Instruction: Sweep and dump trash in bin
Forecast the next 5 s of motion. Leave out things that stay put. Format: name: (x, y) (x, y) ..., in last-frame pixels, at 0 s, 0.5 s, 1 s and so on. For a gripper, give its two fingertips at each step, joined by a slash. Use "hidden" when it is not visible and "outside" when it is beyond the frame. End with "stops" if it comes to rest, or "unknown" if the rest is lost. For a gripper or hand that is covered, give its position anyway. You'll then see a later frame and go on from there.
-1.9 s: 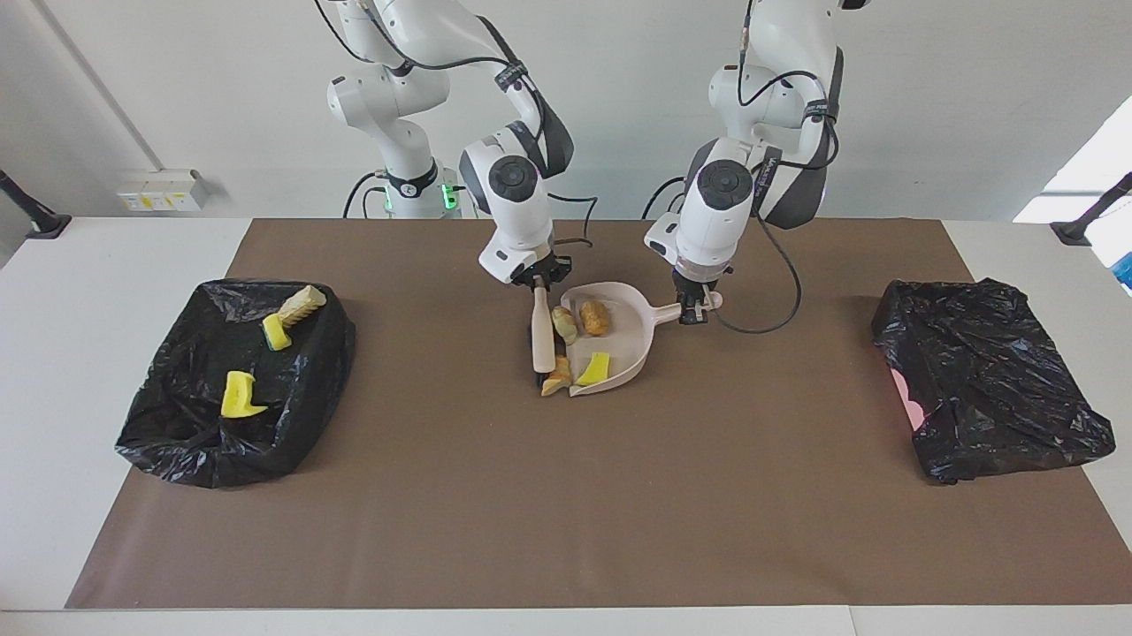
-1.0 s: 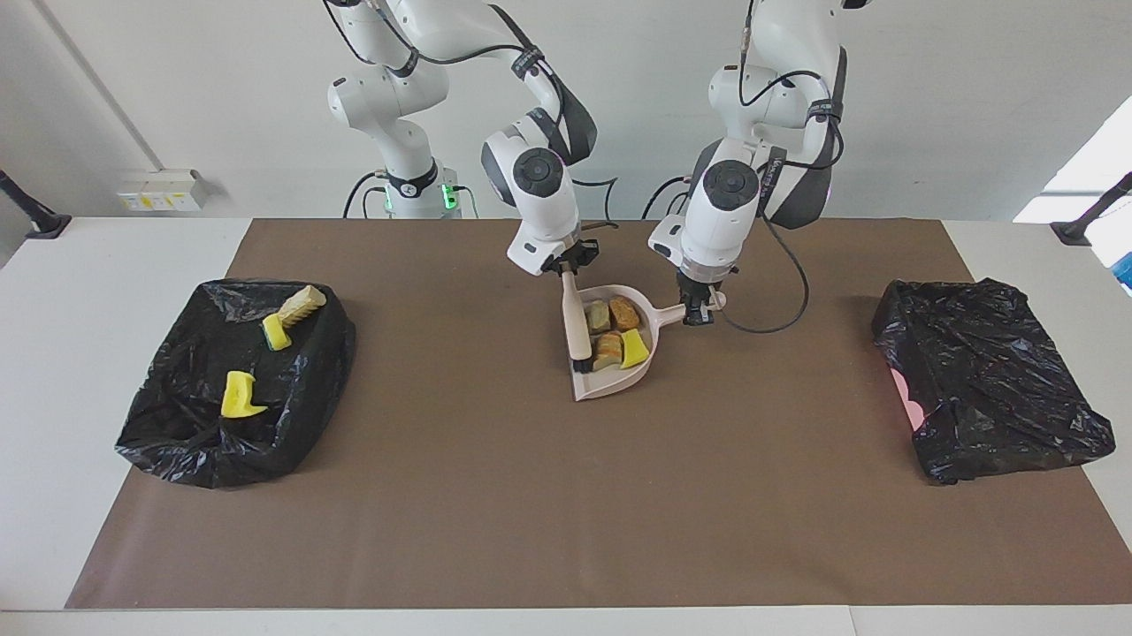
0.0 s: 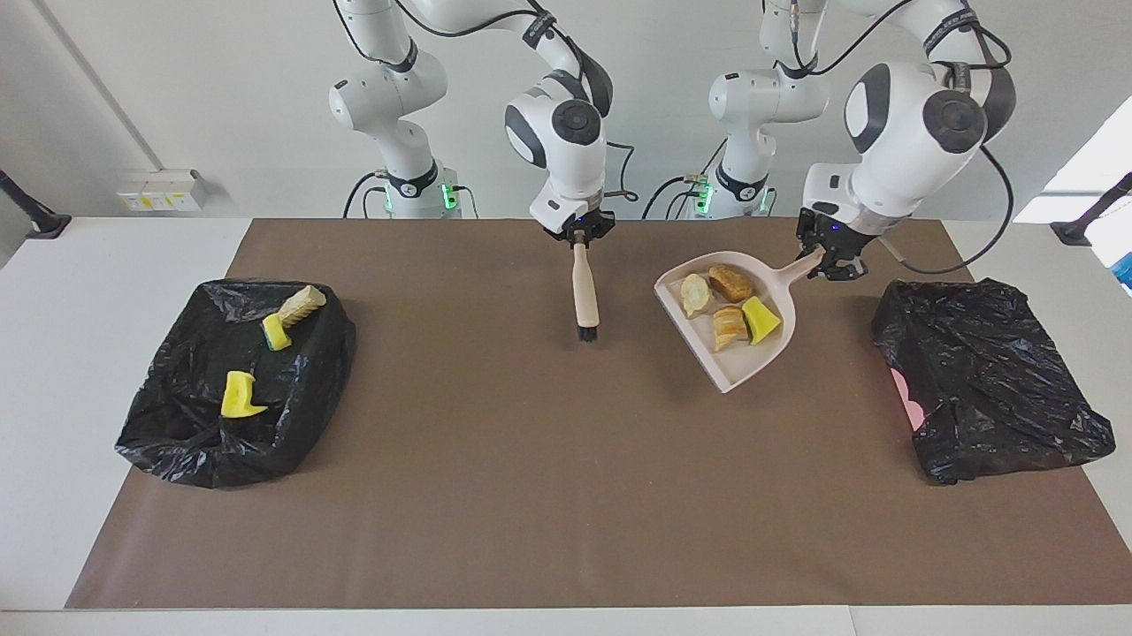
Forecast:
beige hand brush: (584, 288) (604, 287) (612, 276) stops
pale pink dustpan: (732, 316) (795, 307) (954, 279) (1017, 297) (1058, 322) (1072, 328) (1072, 320) (1027, 305) (966, 294) (845, 318) (688, 352)
yellow sponge piece: (761, 320) (823, 309) (985, 280) (1051, 297) (1072, 327) (1028, 353) (1006, 356) stops
brown bread roll: (730, 283) (789, 272) (943, 245) (1000, 264) (1026, 293) (986, 316) (955, 318) hidden hidden (955, 318) (955, 318)
pale bread chunk: (695, 293) (756, 285) (913, 258) (968, 281) (994, 308) (954, 325) (923, 327) (923, 327) hidden (923, 327) (923, 327)
croissant piece: (729, 327) (791, 320) (953, 291) (1017, 309) (1028, 342) (980, 366) (959, 367) stops
robot's left gripper: (805, 261)/(816, 274) (924, 231)/(936, 245) (1029, 214)/(1044, 227) (1123, 227)/outside outside outside outside outside (995, 211)/(1017, 221) (831, 233)/(851, 239) (686, 267)/(703, 272)
robot's right gripper: (571, 247)/(583, 246) (599, 246)/(611, 245) (593, 242)/(620, 240) (570, 234)/(615, 232) (517, 229)/(568, 222) (430, 236)/(487, 225) (334, 244)/(396, 237) (265, 259)/(330, 257) (219, 244)/(286, 249) (226, 218)/(292, 224) (228, 210)/(293, 217)

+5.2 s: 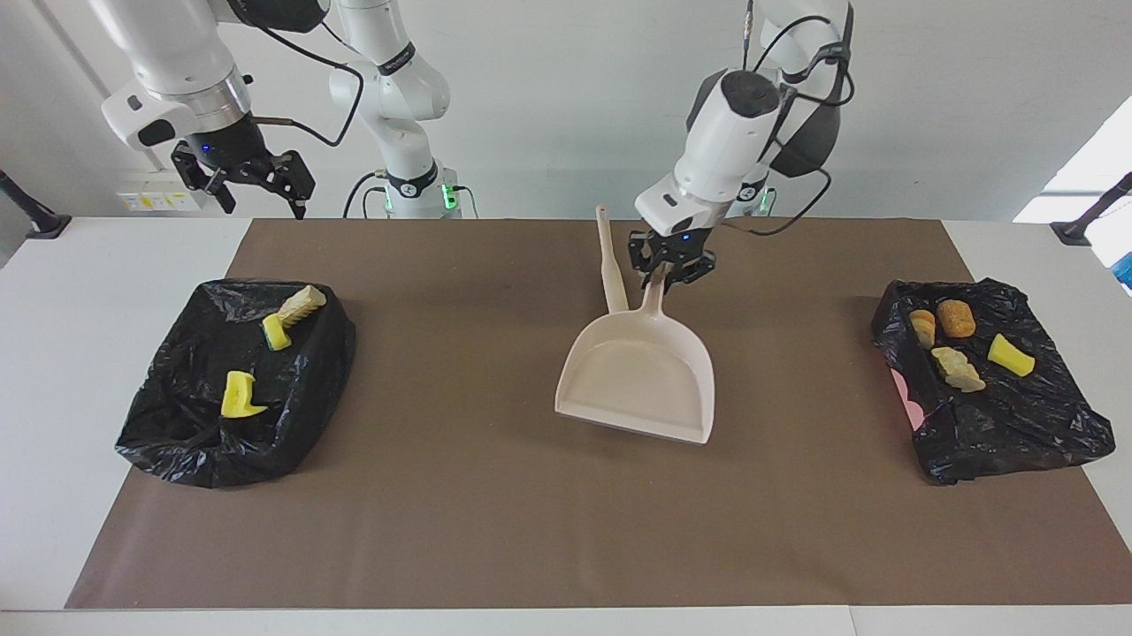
pale pink dustpan: (637, 364) (598, 386) (594, 408) stops
robot's left gripper: (636, 292)/(653, 297) (599, 332)/(615, 336) (602, 335)/(618, 339) (597, 338)/(613, 341) (588, 340)/(632, 345) (661, 324)/(712, 322) (738, 291)/(794, 289) (803, 267)/(861, 264) (840, 248)/(899, 244) (844, 245)/(904, 244) (880, 229)/(942, 228)

